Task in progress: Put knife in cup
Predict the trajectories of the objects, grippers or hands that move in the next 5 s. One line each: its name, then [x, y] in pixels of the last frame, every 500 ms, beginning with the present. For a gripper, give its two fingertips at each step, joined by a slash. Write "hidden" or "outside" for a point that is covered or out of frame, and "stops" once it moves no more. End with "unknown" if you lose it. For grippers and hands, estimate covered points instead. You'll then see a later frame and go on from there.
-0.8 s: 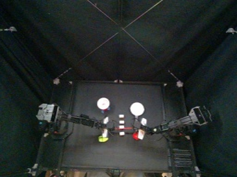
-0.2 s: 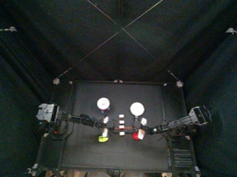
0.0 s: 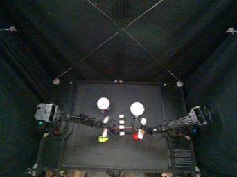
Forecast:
red plastic knife: [122, 127] [121, 126] [119, 119] [118, 112] [116, 107] [119, 102] [115, 103] [112, 107] [111, 106] [111, 105] [110, 104]
robot's left gripper: [118, 129]/[117, 135] [115, 126]/[114, 135] [108, 113]/[108, 122] [94, 103]/[96, 110] [91, 100]/[95, 105] [91, 100]/[95, 105] [91, 100]/[95, 105] [89, 99]/[93, 103] stops
robot's right gripper: [131, 126]/[131, 125] [130, 126]/[130, 125] [129, 124]/[129, 123] [125, 118]/[125, 117] [122, 114]/[122, 113] [126, 108]/[127, 108] [123, 108]/[123, 108] [120, 109]/[120, 108] [117, 106]/[117, 106] [113, 102]/[114, 102] [116, 104]/[116, 103]

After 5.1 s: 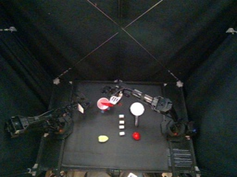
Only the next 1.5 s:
red plastic knife: [111, 105] [110, 106] [108, 107] [105, 108]

